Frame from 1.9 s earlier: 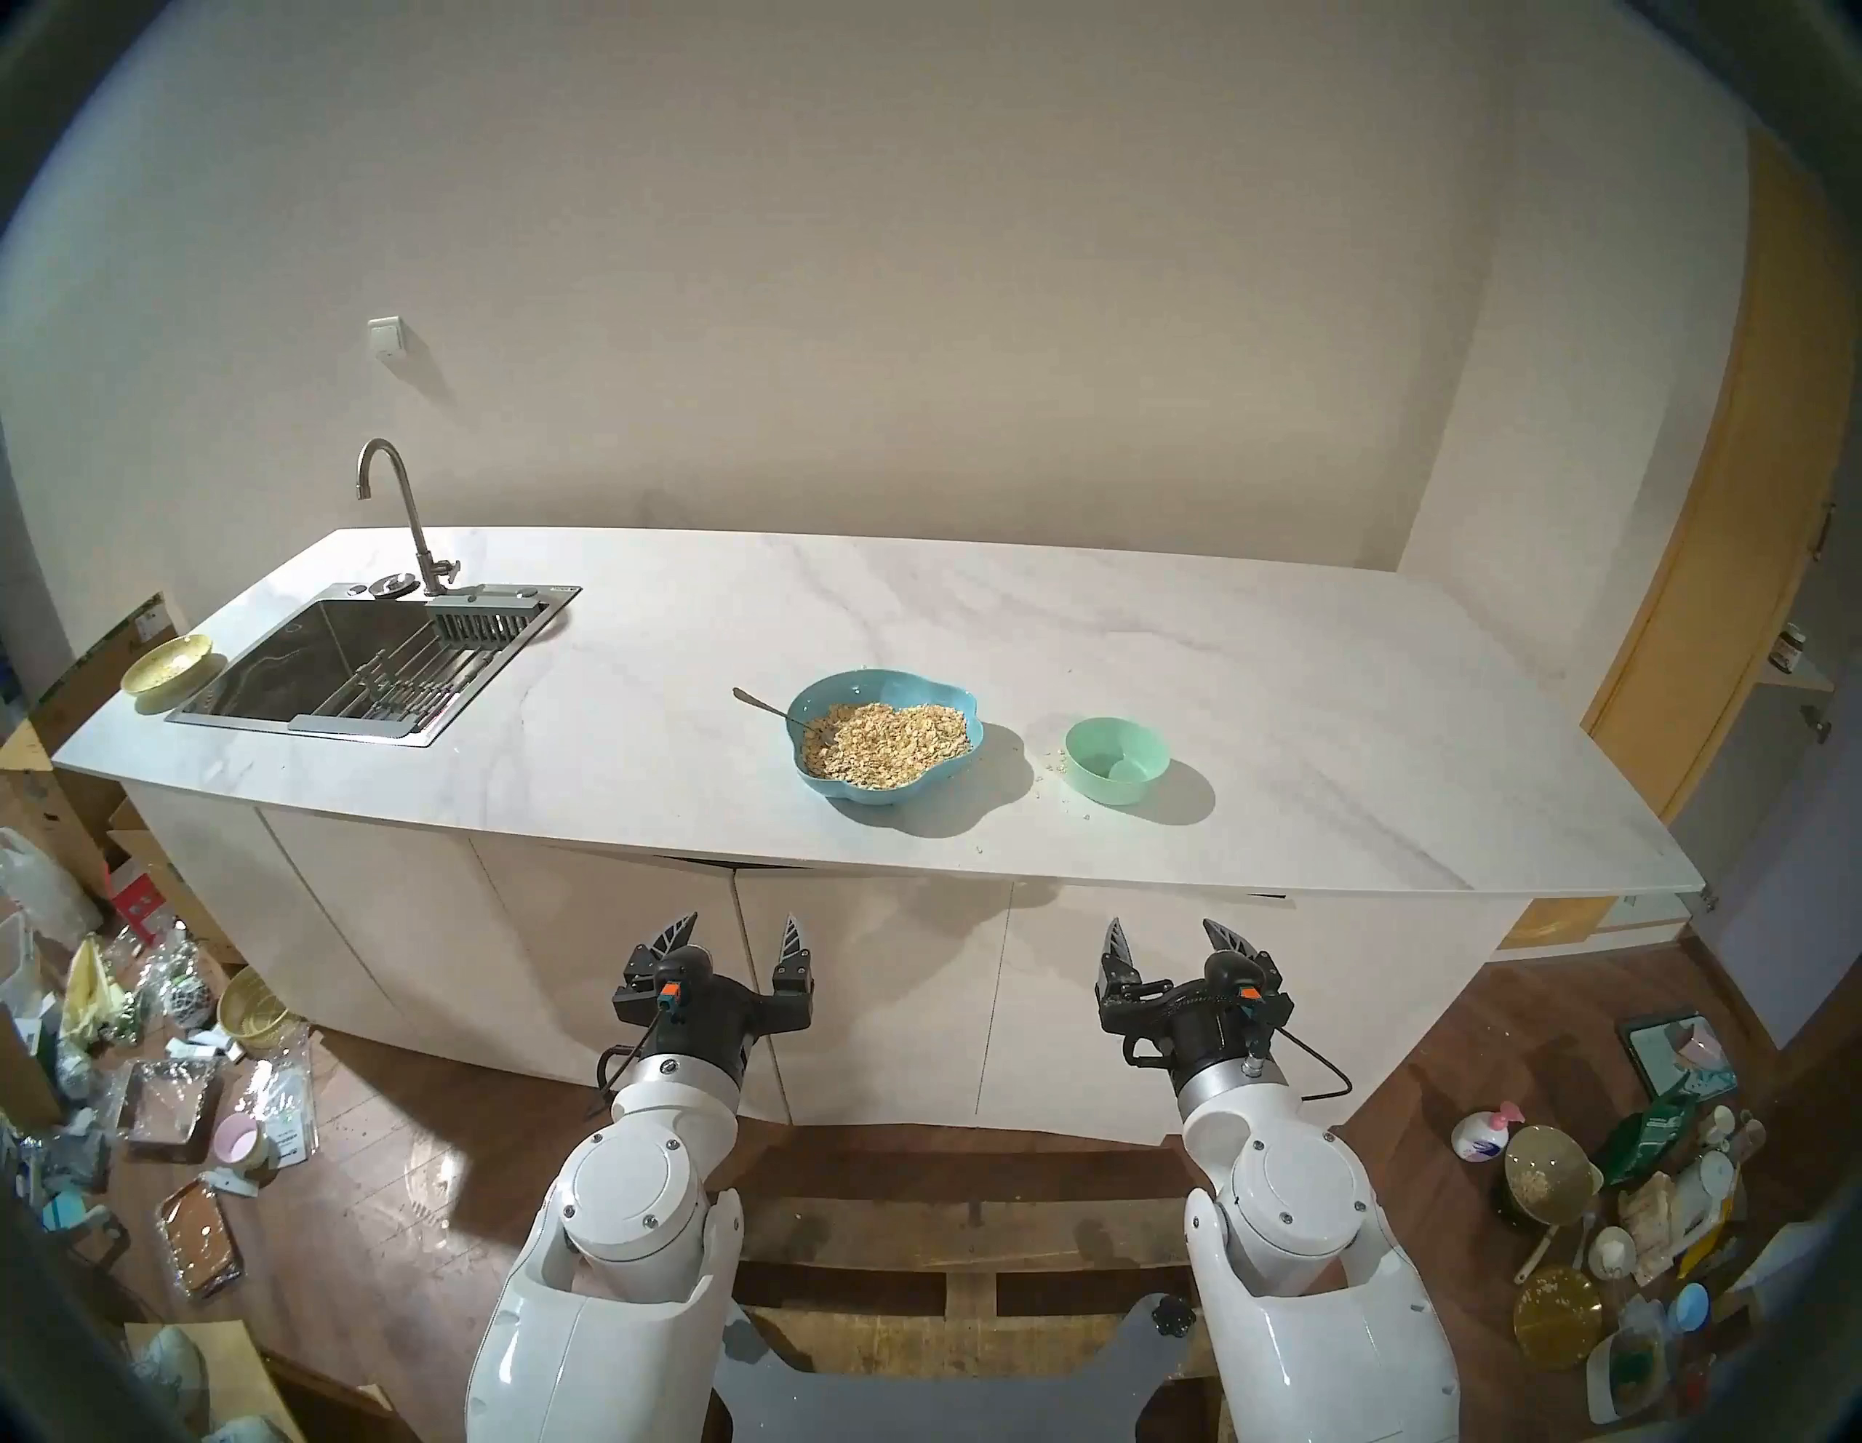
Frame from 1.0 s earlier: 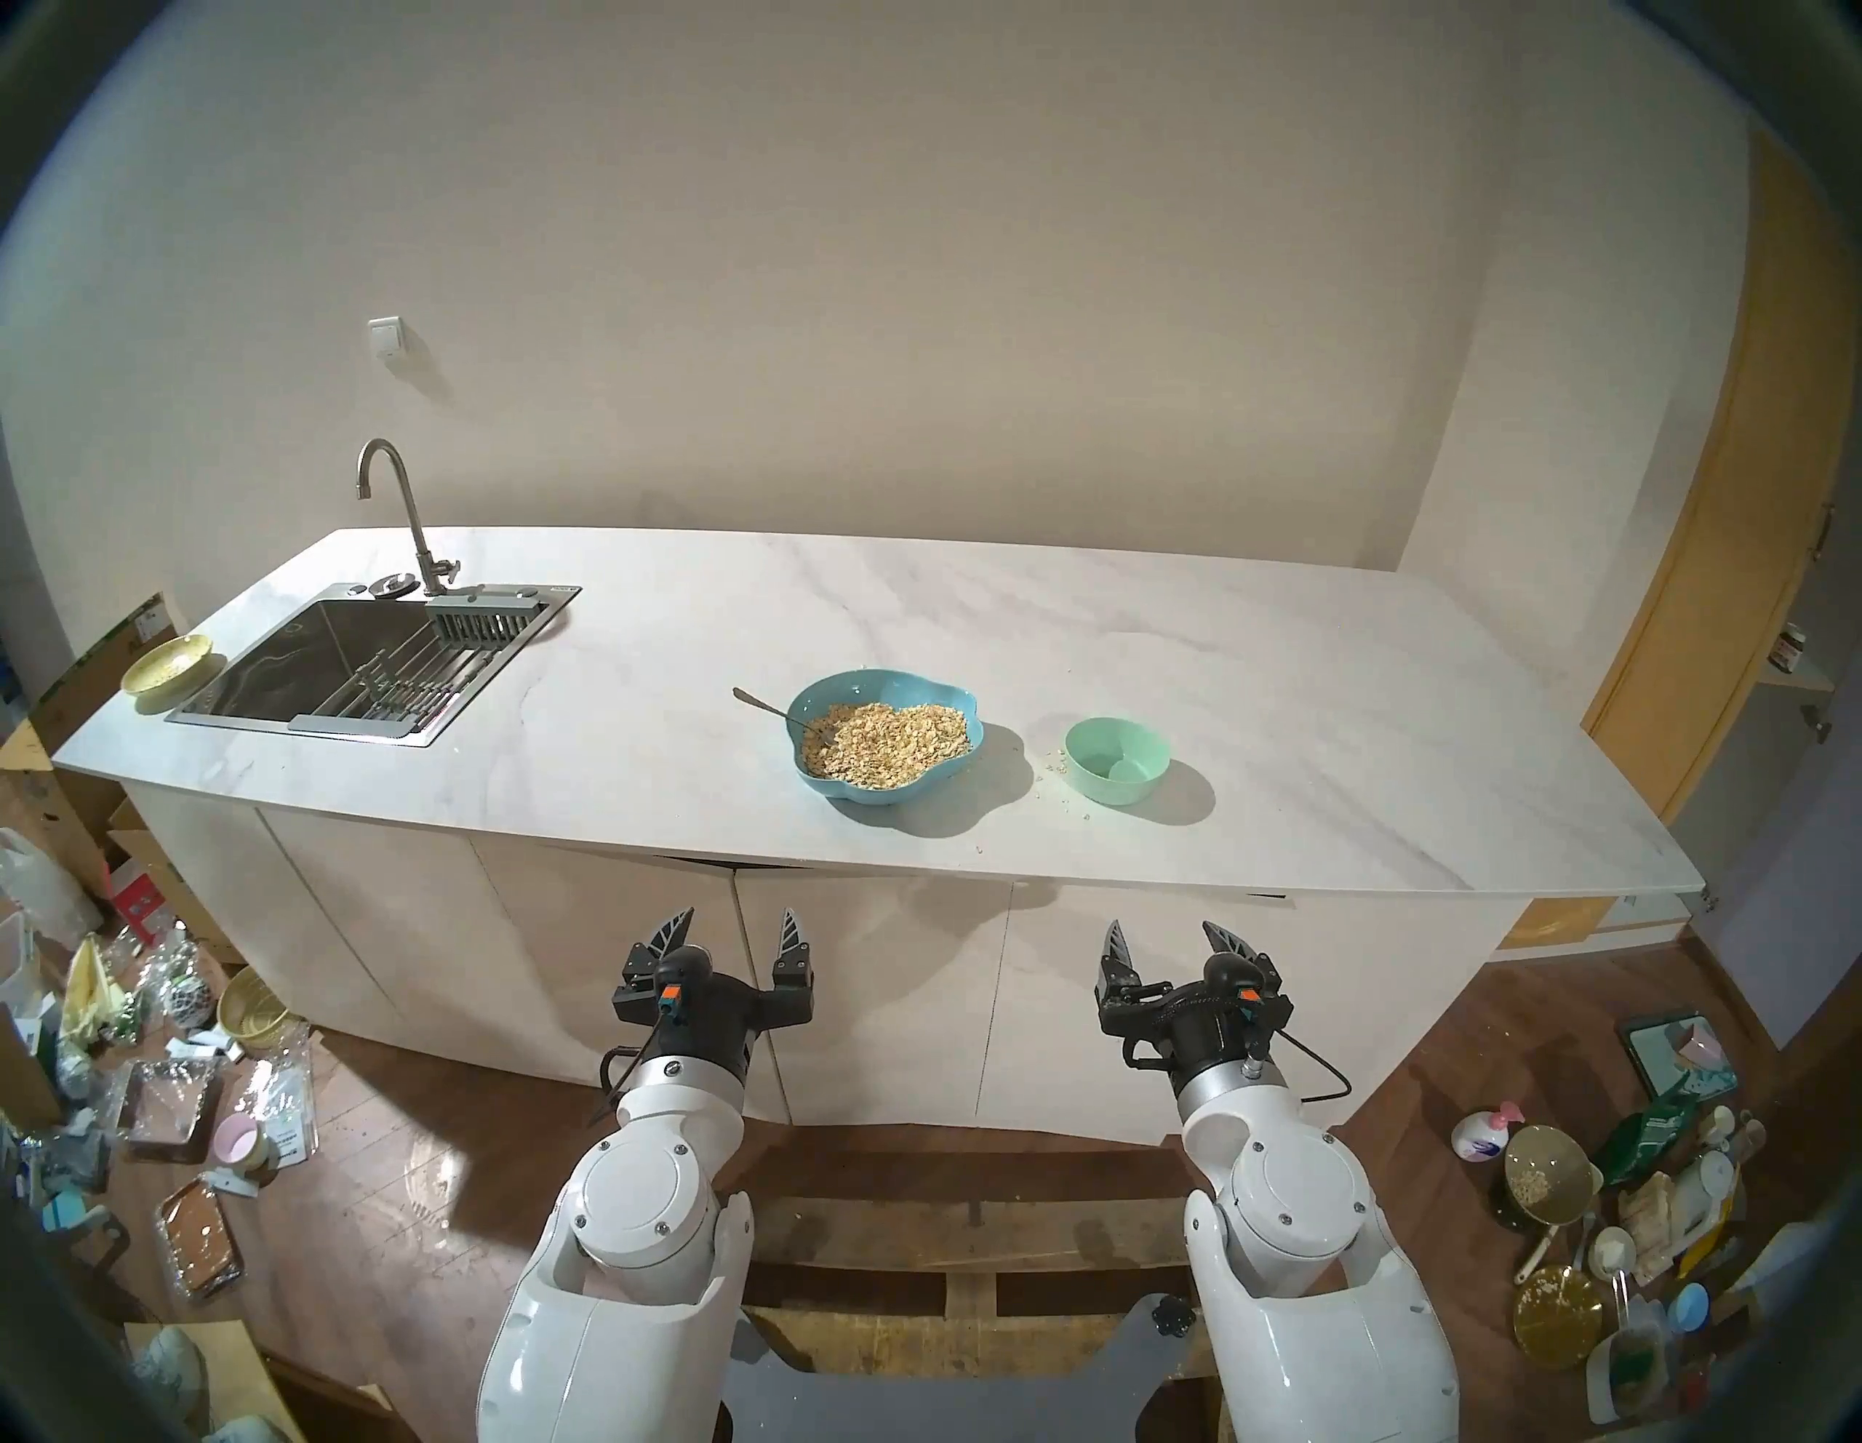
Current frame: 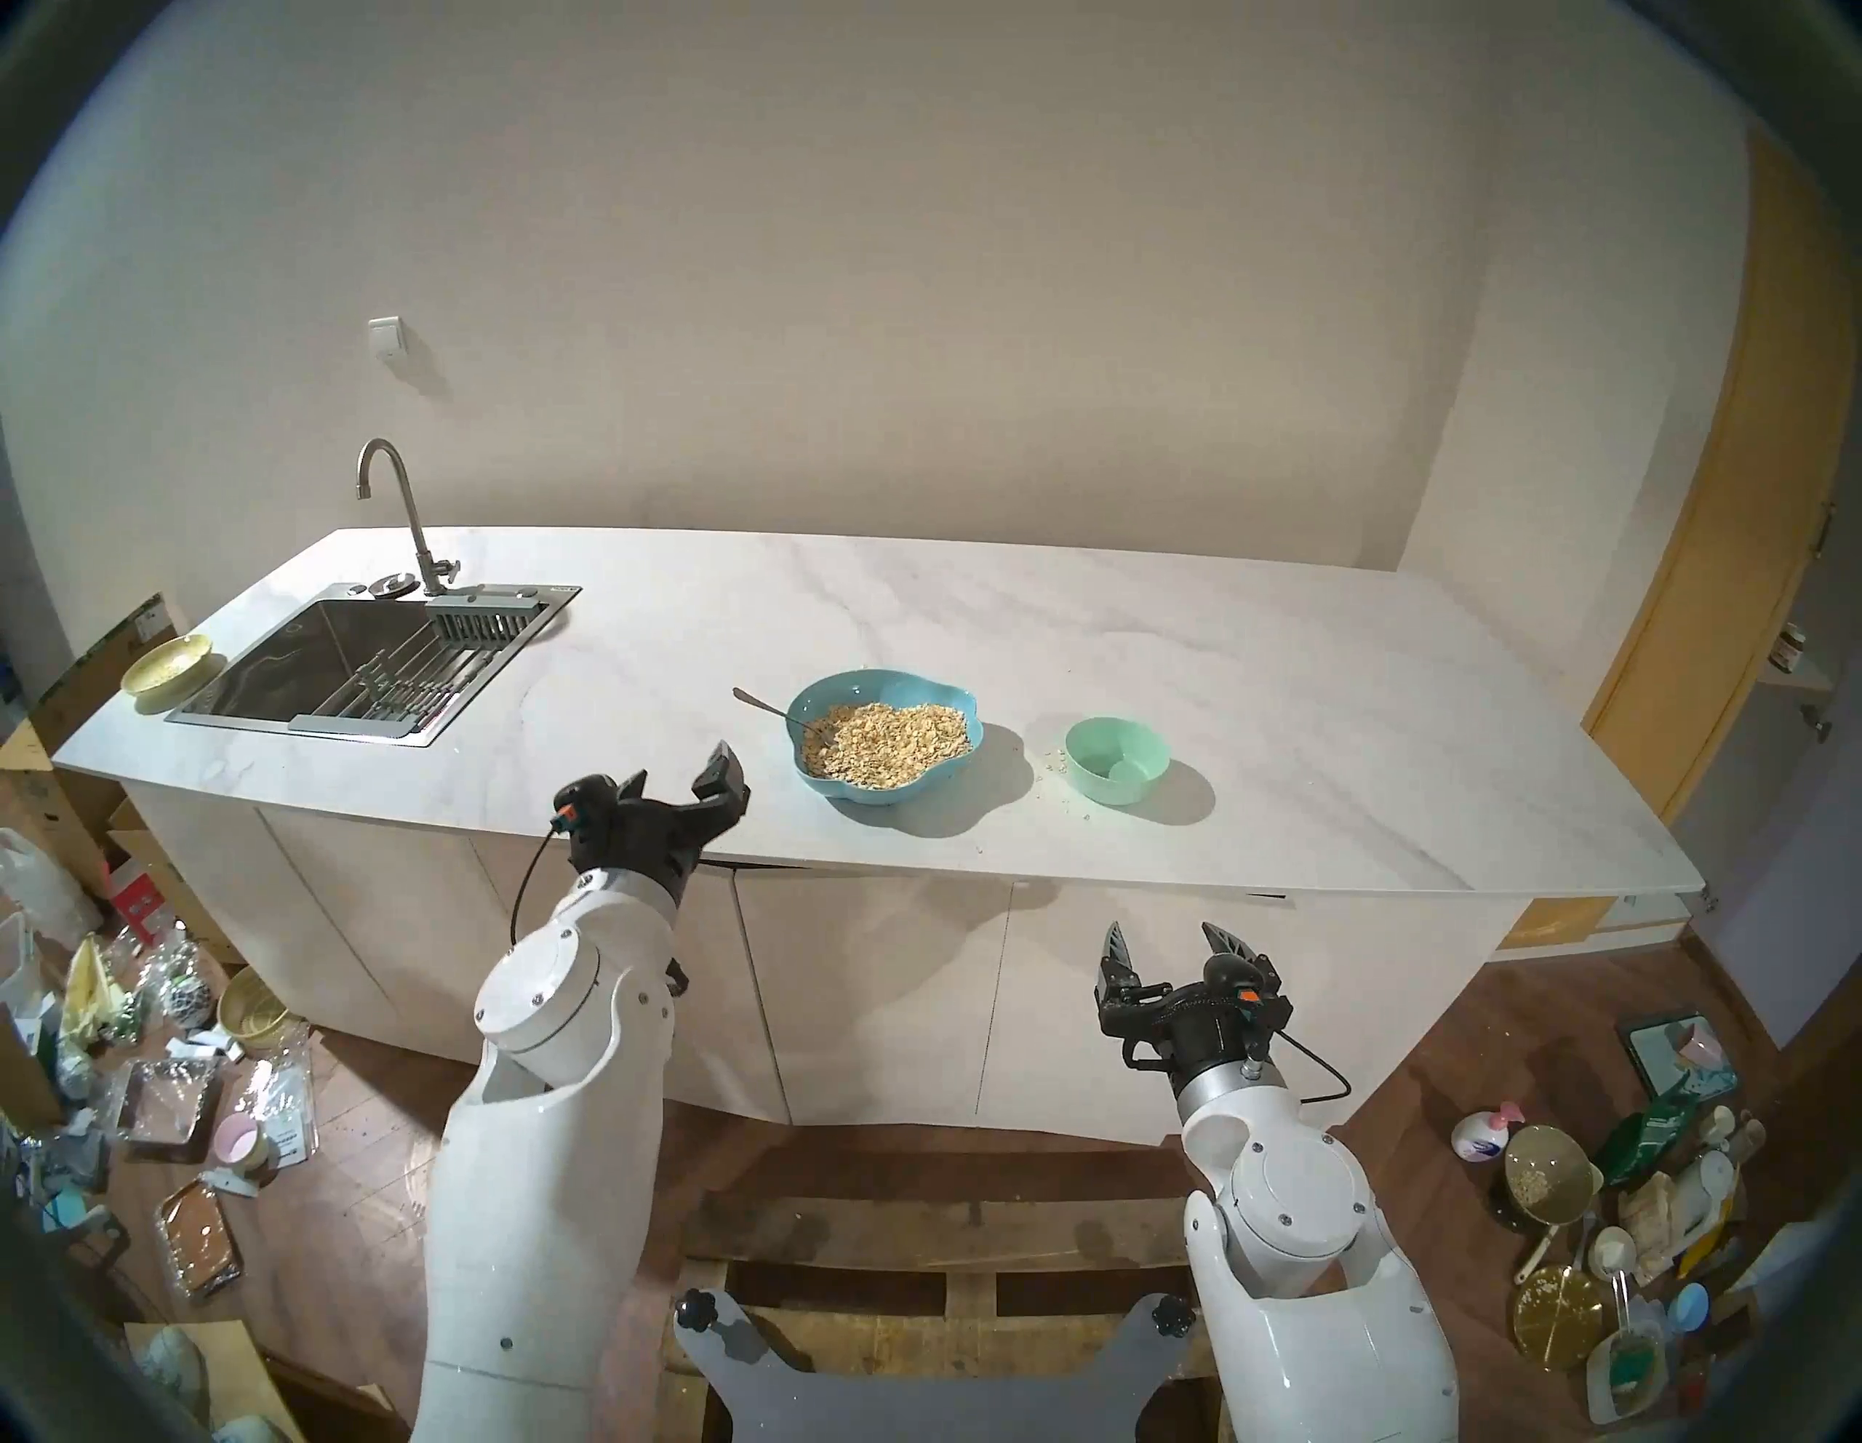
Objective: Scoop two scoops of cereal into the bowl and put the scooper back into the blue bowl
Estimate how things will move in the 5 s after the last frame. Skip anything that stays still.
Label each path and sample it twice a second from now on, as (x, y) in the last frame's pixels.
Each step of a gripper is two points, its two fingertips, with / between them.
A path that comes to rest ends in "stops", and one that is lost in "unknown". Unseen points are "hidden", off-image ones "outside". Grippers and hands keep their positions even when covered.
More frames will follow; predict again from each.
metal spoon: (800, 721) (800, 721) (800, 721) (800, 721) (800, 721) (800, 721) (800, 721) (801, 721) (807, 717) (813, 714) (838, 713)
robot's left gripper: (644, 776)/(719, 747) (603, 762)/(666, 727) (654, 707)/(707, 670) (687, 729)/(725, 685) (710, 719)/(742, 673) (738, 716)/(771, 671) (744, 711)/(778, 666) (730, 716)/(766, 672) (759, 693)/(760, 692) (767, 680)/(769, 679) (797, 683)/(799, 681)

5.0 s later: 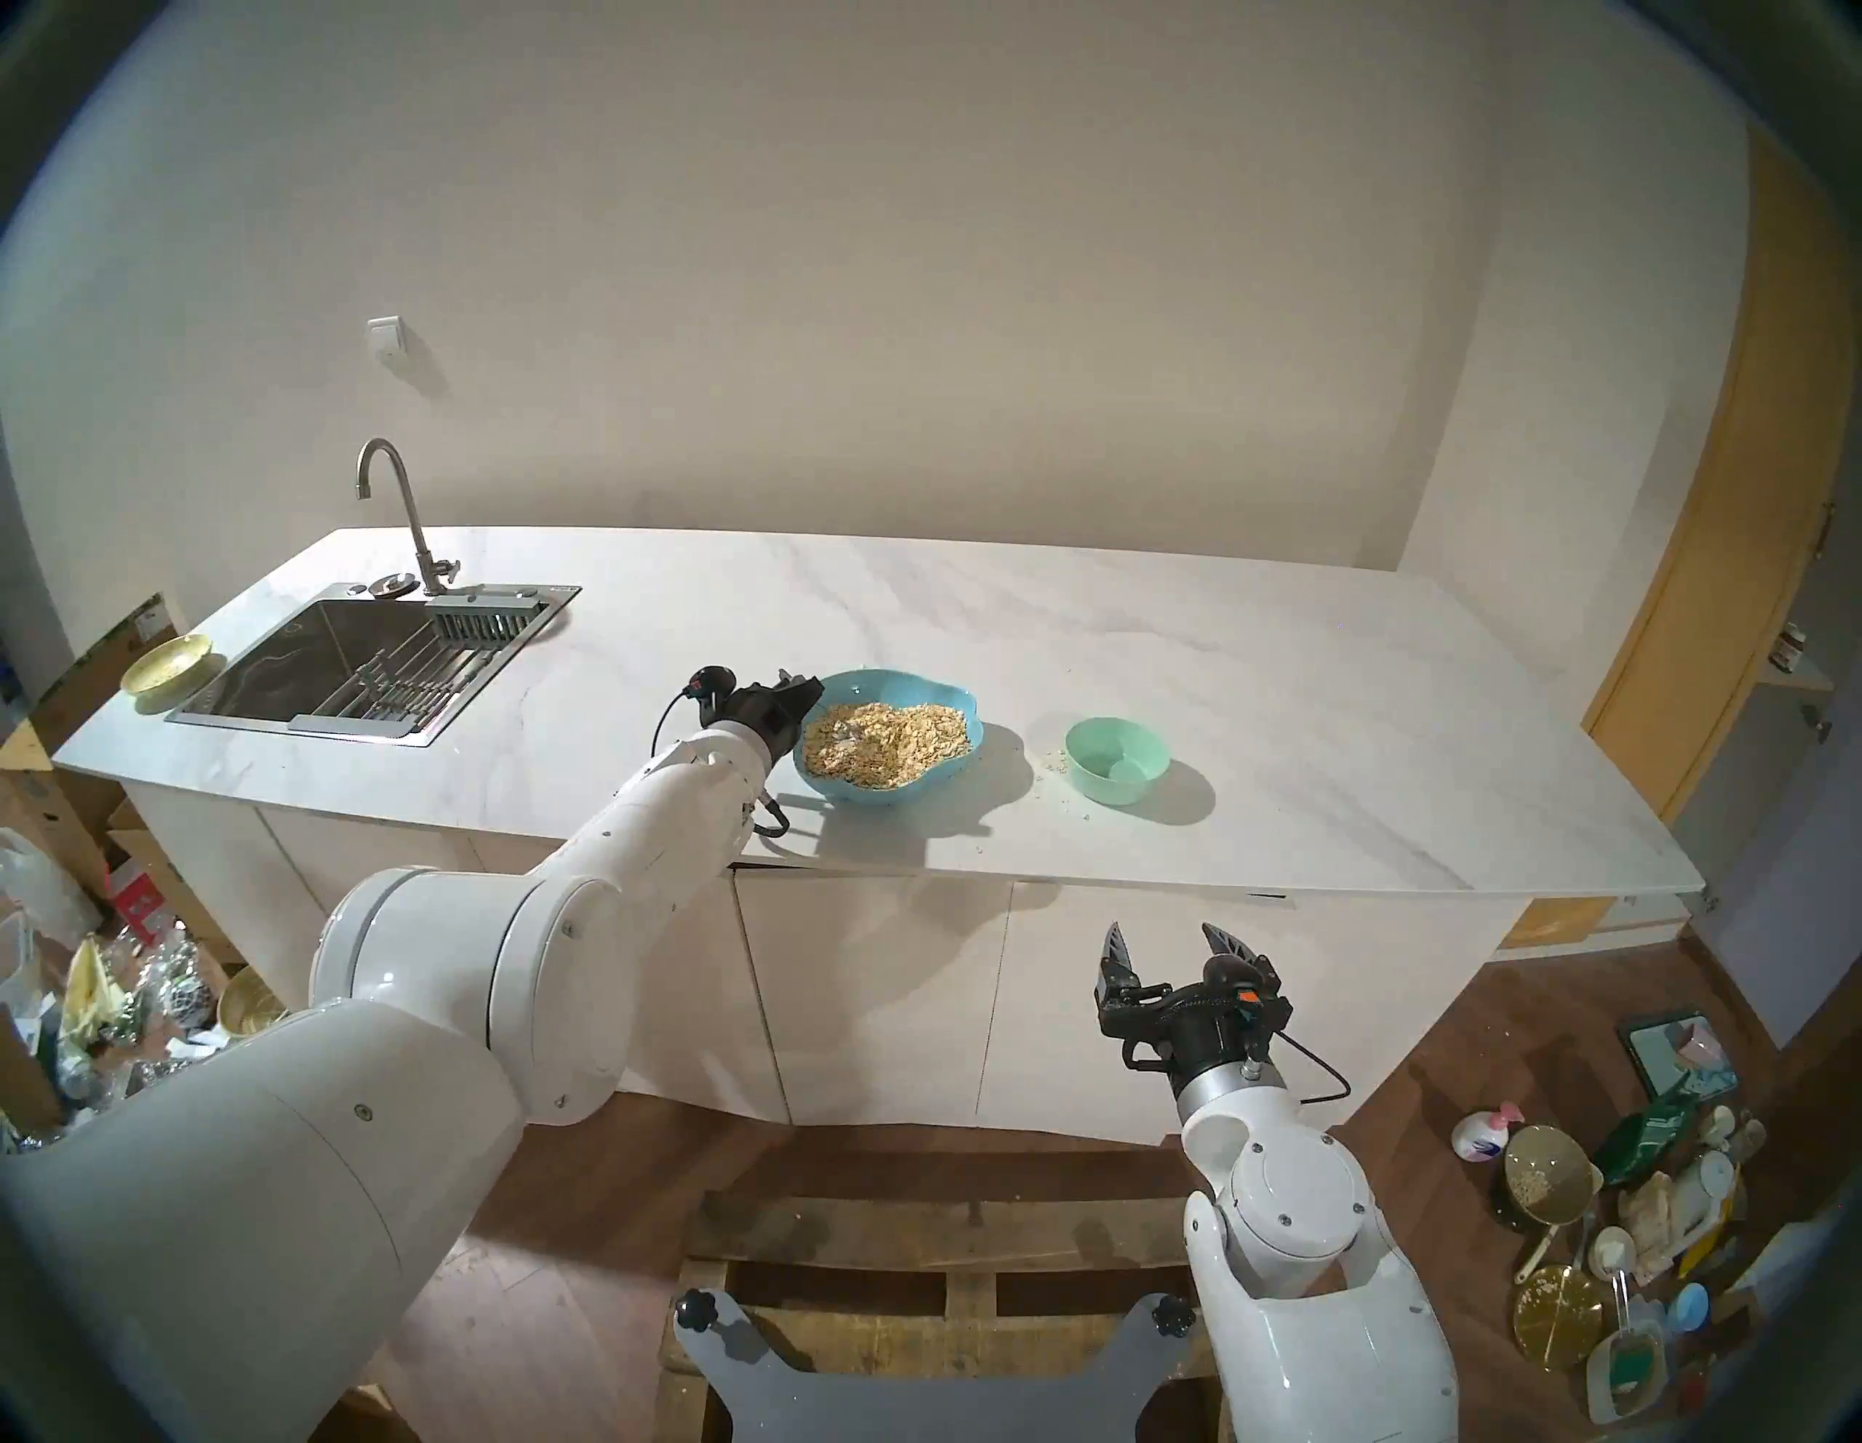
metal spoon: (838, 713) (867, 721) (861, 716) (859, 705) (851, 687) (853, 671) (870, 666) (890, 666) (951, 669) (999, 674) (1047, 680)
robot's left gripper: (797, 683)/(799, 681) (835, 690)/(837, 688) (833, 690)/(834, 689) (836, 687)/(838, 685) (819, 660)/(821, 658) (814, 647)/(815, 645) (831, 642)/(833, 641) (852, 639)/(853, 637) (911, 640)/(913, 638) (970, 650)/(971, 648) (1014, 650)/(1016, 647)

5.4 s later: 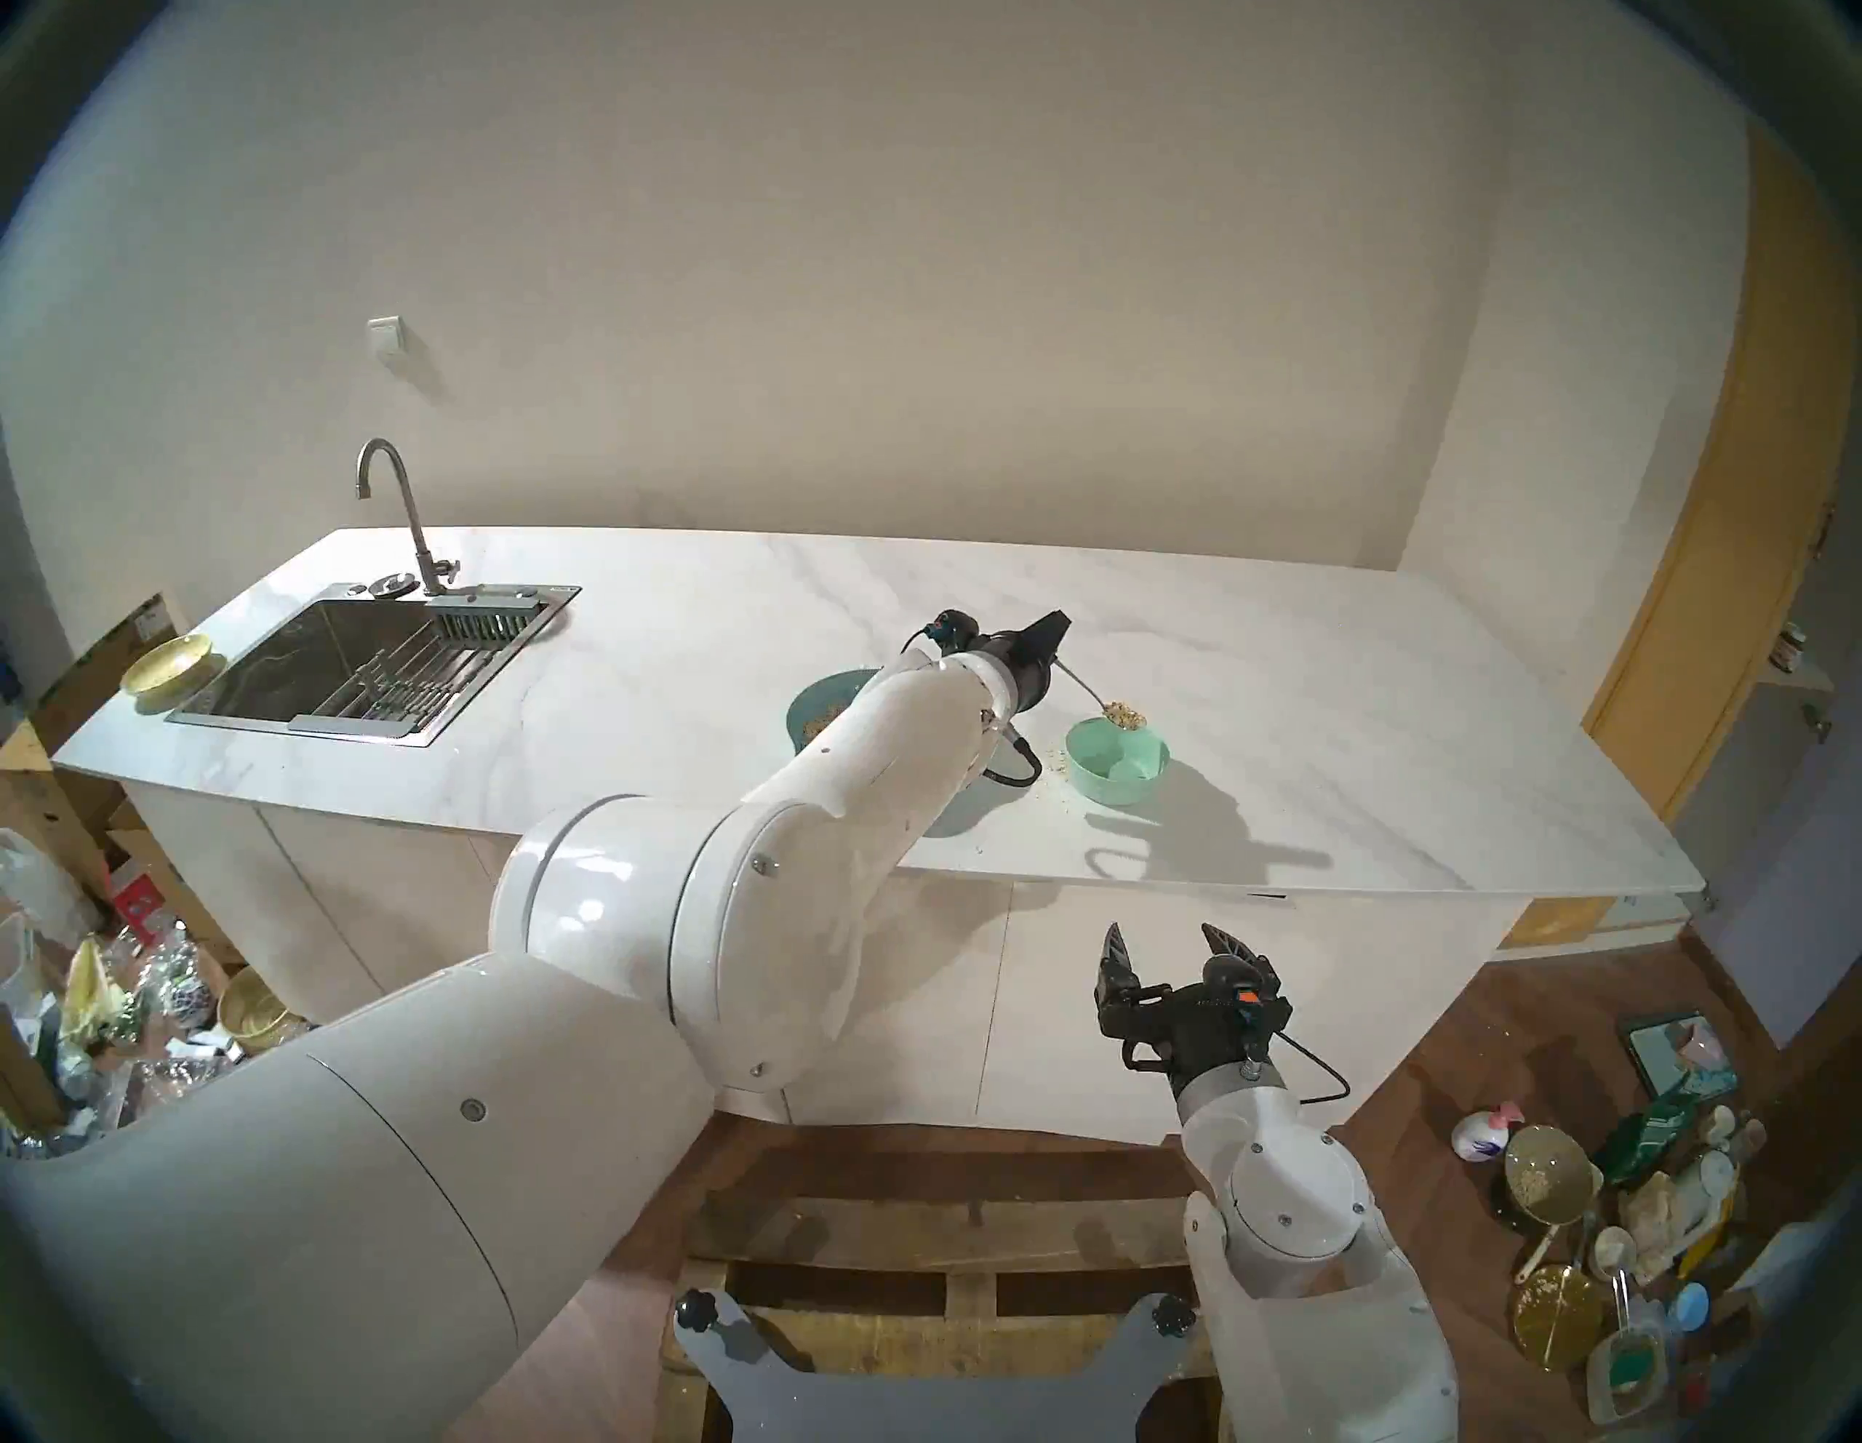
metal spoon: (1085, 684) (1083, 688) (1081, 688) (1081, 687) (1085, 689) (1091, 690) (1092, 689) (1083, 684) (1067, 665) (1061, 656) (1005, 640)
robot's left gripper: (1047, 648)/(1049, 646) (1051, 648)/(1053, 646) (1035, 653)/(1037, 651) (1053, 635)/(1055, 634) (1063, 636)/(1066, 635) (1078, 629)/(1080, 628) (1092, 623)/(1095, 623) (1077, 624)/(1080, 624) (1042, 614)/(1044, 613) (1017, 613)/(1019, 611) (1000, 621)/(1002, 619)

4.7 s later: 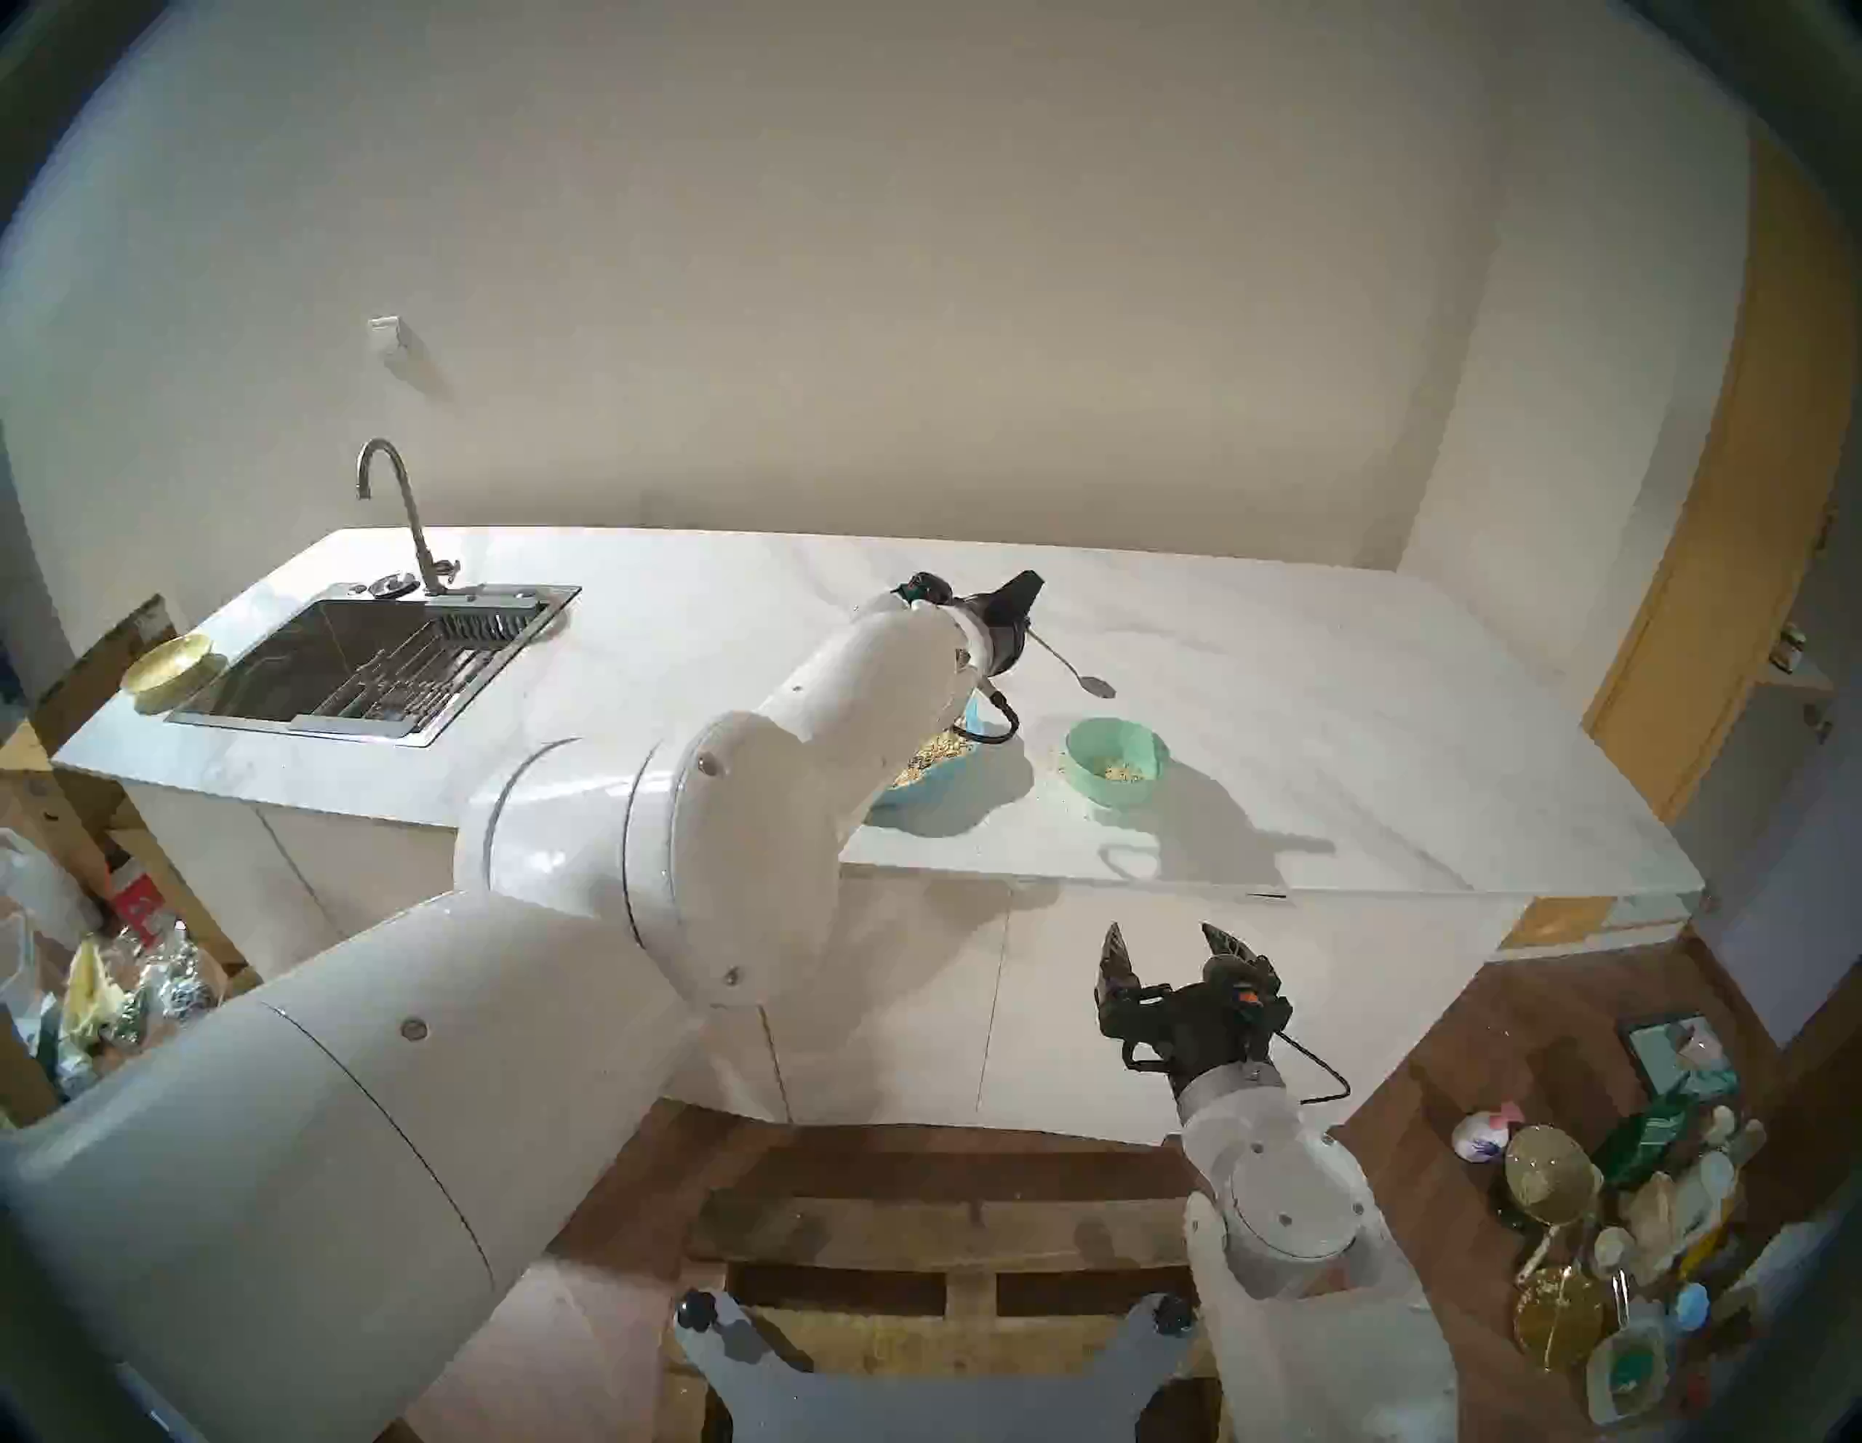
metal spoon: (1062, 657) (967, 628) (879, 614) (847, 655) (832, 689) (838, 695) (842, 703) (846, 713) (850, 724) (856, 731) (864, 734)
robot's left gripper: (1020, 620)/(1022, 618) (939, 603)/(941, 601) (840, 581)/(842, 579) (810, 621)/(811, 619) (798, 659)/(800, 657) (786, 660)/(787, 658) (797, 680)/(799, 678) (779, 700)/(780, 698) (806, 713)/(807, 711) (825, 710)/(826, 708) (838, 705)/(839, 704)

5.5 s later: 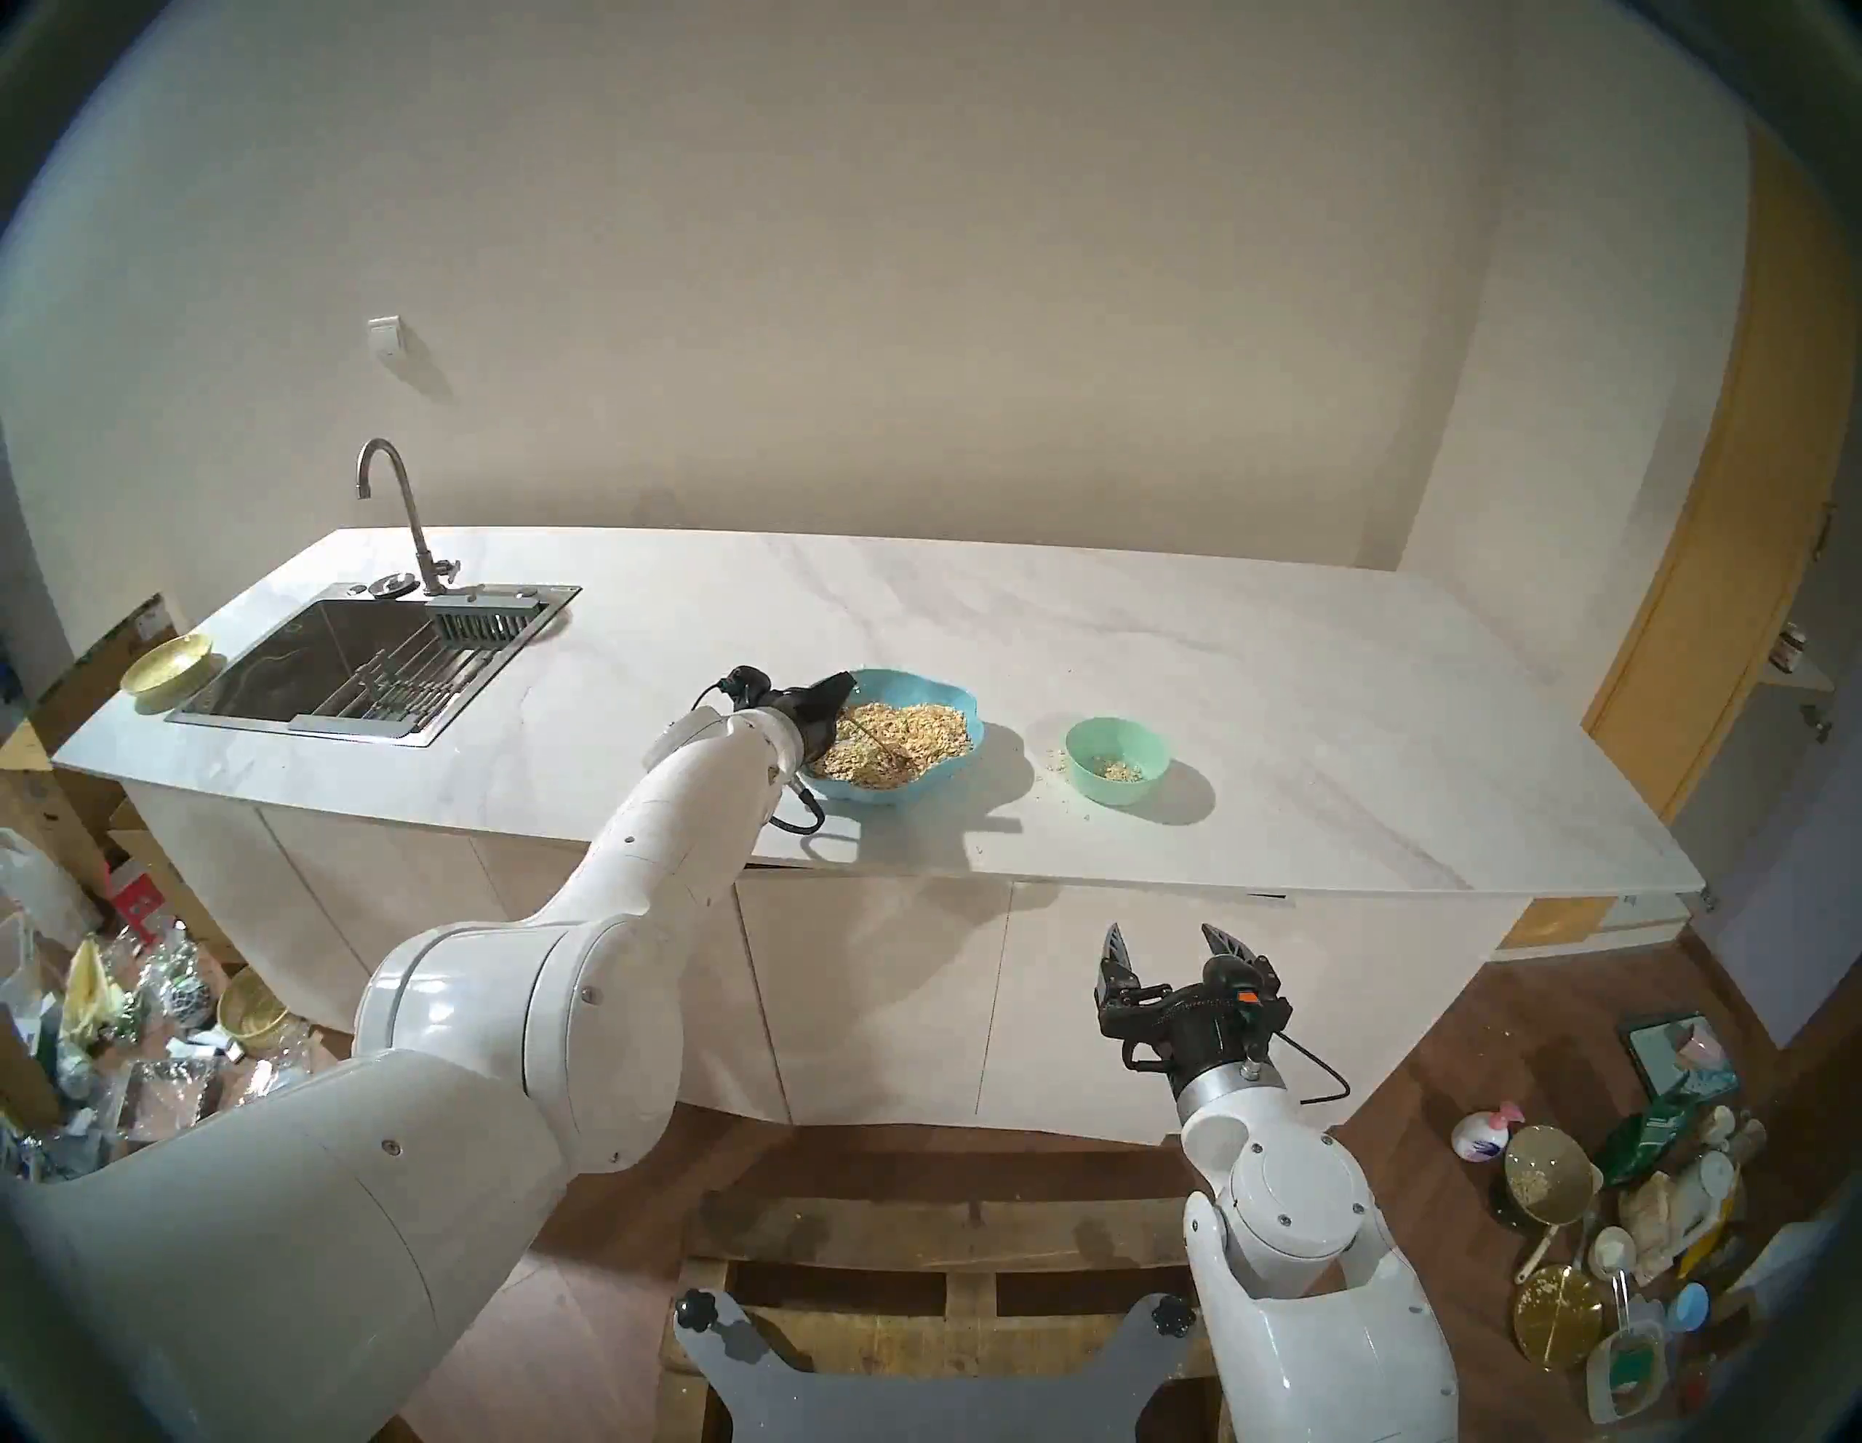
metal spoon: (873, 736) (868, 733) (862, 730) (855, 724) (849, 719) (847, 707) (857, 690) (887, 680) (948, 671) (1014, 671) (1045, 682)
robot's left gripper: (834, 706)/(836, 704) (819, 703)/(821, 701) (813, 702)/(814, 701) (807, 703)/(808, 701) (808, 703)/(809, 701) (808, 691)/(809, 689) (810, 667)/(811, 665) (844, 657)/(844, 655) (902, 640)/(903, 637) (975, 639)/(977, 637) (1016, 650)/(1017, 648)

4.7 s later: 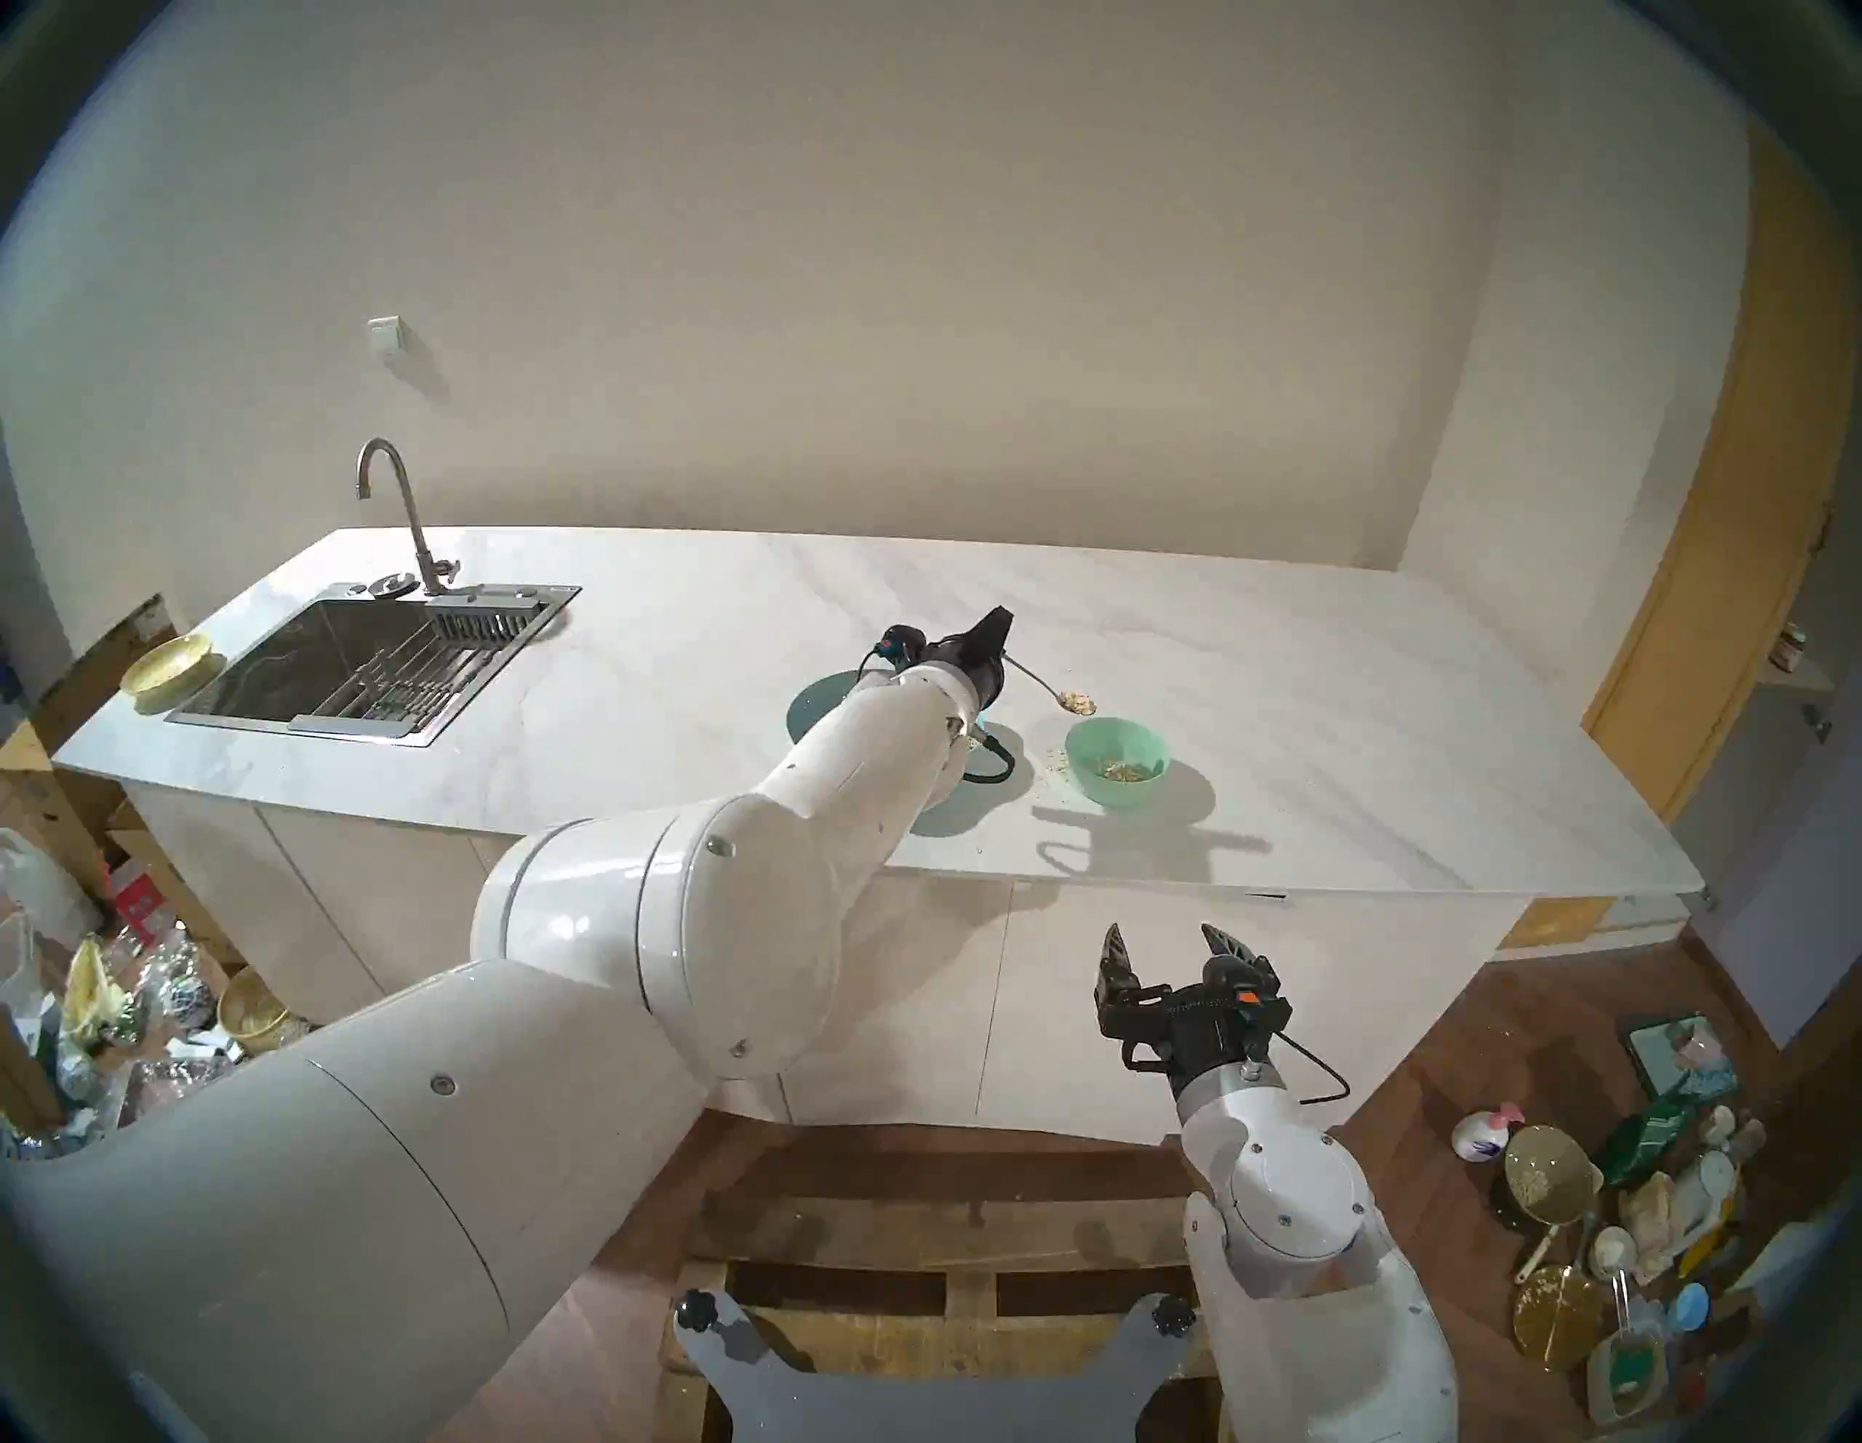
metal spoon: (1039, 675) (1050, 686) (1062, 698) (1074, 706) (1088, 701) (1090, 701) (1100, 701) (1103, 700) (1103, 695) (1085, 687) (943, 628)
robot's left gripper: (992, 643)/(994, 641) (1026, 652)/(1027, 650) (1027, 658)/(1029, 656) (1039, 655)/(1041, 653) (1056, 646)/(1058, 644) (1061, 635)/(1063, 634) (1089, 630)/(1092, 630) (1097, 622)/(1100, 622) (1111, 616)/(1114, 616) (1089, 609)/(1092, 609) (918, 564)/(920, 563)

